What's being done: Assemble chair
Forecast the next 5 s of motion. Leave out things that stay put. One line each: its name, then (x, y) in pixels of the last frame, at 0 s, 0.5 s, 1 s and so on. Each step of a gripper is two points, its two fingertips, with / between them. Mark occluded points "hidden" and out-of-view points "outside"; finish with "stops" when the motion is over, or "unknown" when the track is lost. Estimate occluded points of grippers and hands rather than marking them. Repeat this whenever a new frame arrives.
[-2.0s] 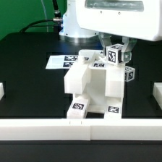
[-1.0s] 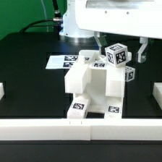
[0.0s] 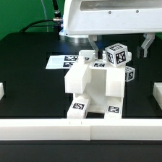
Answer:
white cube nut with markers: (116, 55) (116, 55) (117, 55) (116, 55) (116, 55) (119, 55) (120, 55) (120, 55) (120, 55) (120, 55) (117, 56)
gripper: (102, 58)/(137, 57) (104, 59)/(131, 57) (110, 59)/(124, 58) (109, 58)/(123, 59) (110, 58)/(122, 60) (113, 57)/(123, 60) (105, 56)/(134, 62) (104, 58)/(138, 60) (103, 59)/(137, 58) (107, 60)/(126, 58) (109, 60)/(123, 59)

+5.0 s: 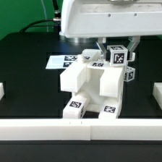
white cube nut with markers: (117, 56) (117, 56) (116, 56) (116, 56) (117, 56) (117, 56) (115, 56) (113, 56) (112, 56) (113, 56) (114, 57)
white chair assembly: (96, 84) (95, 84) (95, 84) (95, 84) (95, 84) (95, 84) (94, 84) (92, 84) (92, 83) (94, 83) (95, 83)
gripper: (109, 60)/(123, 59) (107, 59)/(121, 61) (110, 59)/(120, 62) (105, 57)/(129, 64) (98, 58)/(132, 60) (97, 59)/(131, 58) (101, 60)/(126, 58) (105, 60)/(119, 59) (104, 59)/(119, 61) (108, 59)/(119, 62) (102, 57)/(126, 63)

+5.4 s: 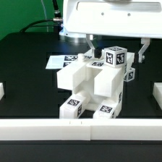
white cube nut with markers: (115, 57) (115, 57) (115, 57) (116, 57) (114, 57) (112, 57) stops
white chair assembly: (95, 83) (95, 83) (95, 83) (95, 83) (93, 83) (92, 83) stops
gripper: (101, 58)/(135, 61) (101, 60)/(136, 59) (100, 62)/(132, 59) (109, 61)/(123, 60) (106, 61)/(120, 61) (106, 60)/(118, 62) (107, 59)/(118, 64) (101, 58)/(129, 65) (97, 60)/(131, 62) (95, 62)/(129, 61) (96, 62)/(124, 60)

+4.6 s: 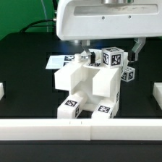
gripper: (95, 62)/(128, 60) (97, 62)/(123, 60) (102, 61)/(116, 61) (102, 61)/(116, 62) (106, 60)/(117, 63) (100, 58)/(125, 65) (97, 59)/(131, 62) (98, 61)/(132, 60) (96, 62)/(127, 59) (104, 62)/(117, 61) (102, 62)/(117, 61)

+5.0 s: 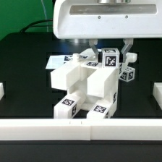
white cube nut with markers: (110, 58) (109, 58) (109, 58) (110, 58) (111, 58) (111, 58) (111, 58) (111, 58) (109, 58) (107, 59) (105, 59)
white chair assembly: (90, 83) (89, 83) (90, 82) (91, 82) (91, 82) (91, 82) (91, 82) (91, 82) (90, 82) (89, 82) (94, 81)
gripper: (102, 62)/(117, 61) (102, 61)/(116, 62) (103, 60)/(115, 63) (103, 60)/(117, 64) (97, 60)/(131, 63) (95, 61)/(130, 61) (94, 63)/(126, 60) (103, 62)/(116, 61) (100, 62)/(114, 62) (99, 62)/(113, 63) (100, 62)/(111, 65)

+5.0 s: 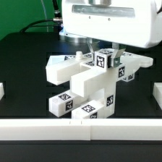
white chair assembly: (94, 81) (98, 81) stops
gripper: (100, 62)/(111, 65) (102, 62)/(111, 66) (99, 46)/(125, 49) (103, 42)/(131, 45) (119, 32)/(147, 33) (123, 32)/(153, 33) (131, 34)/(161, 34) (136, 30)/outside (124, 40)/(150, 40) (118, 48)/(144, 49) (116, 56)/(141, 58)

